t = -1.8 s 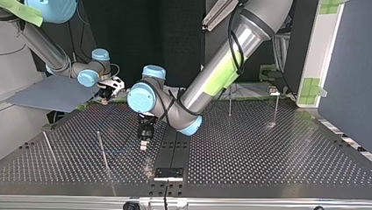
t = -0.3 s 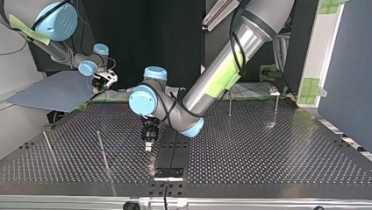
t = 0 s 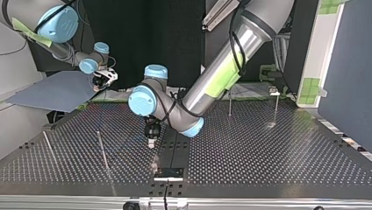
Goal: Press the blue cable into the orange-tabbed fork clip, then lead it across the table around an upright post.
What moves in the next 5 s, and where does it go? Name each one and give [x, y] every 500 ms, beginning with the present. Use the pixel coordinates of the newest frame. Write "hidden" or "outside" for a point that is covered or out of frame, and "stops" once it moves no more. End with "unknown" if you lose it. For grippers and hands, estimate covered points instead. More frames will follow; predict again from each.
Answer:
blue cable: [133, 143] [134, 138] [134, 135] [134, 135] [133, 135] [130, 136] [126, 135] [118, 130] [115, 130] stops
robot's left gripper: [153, 142] [155, 139] [156, 134] [154, 129] [150, 126] [145, 127] [131, 124] [116, 125] [111, 126] [106, 126] [107, 125]

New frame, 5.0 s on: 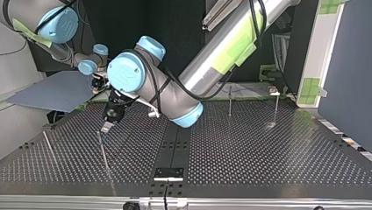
blue cable: [115, 131] [115, 129] [117, 126] [118, 124] [120, 121] [121, 119] [124, 117] [125, 115] [126, 114] stops
robot's left gripper: [107, 125] [116, 124] [121, 126] [124, 124] [128, 127] [132, 125] [140, 119] [150, 109] [159, 97] [167, 86] [175, 76]

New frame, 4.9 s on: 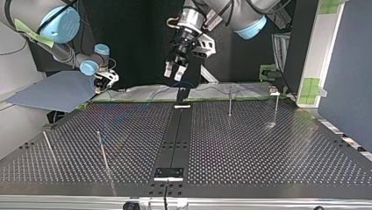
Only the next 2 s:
robot's left gripper: [173, 77] [189, 72] [207, 59] [211, 52] [211, 52]

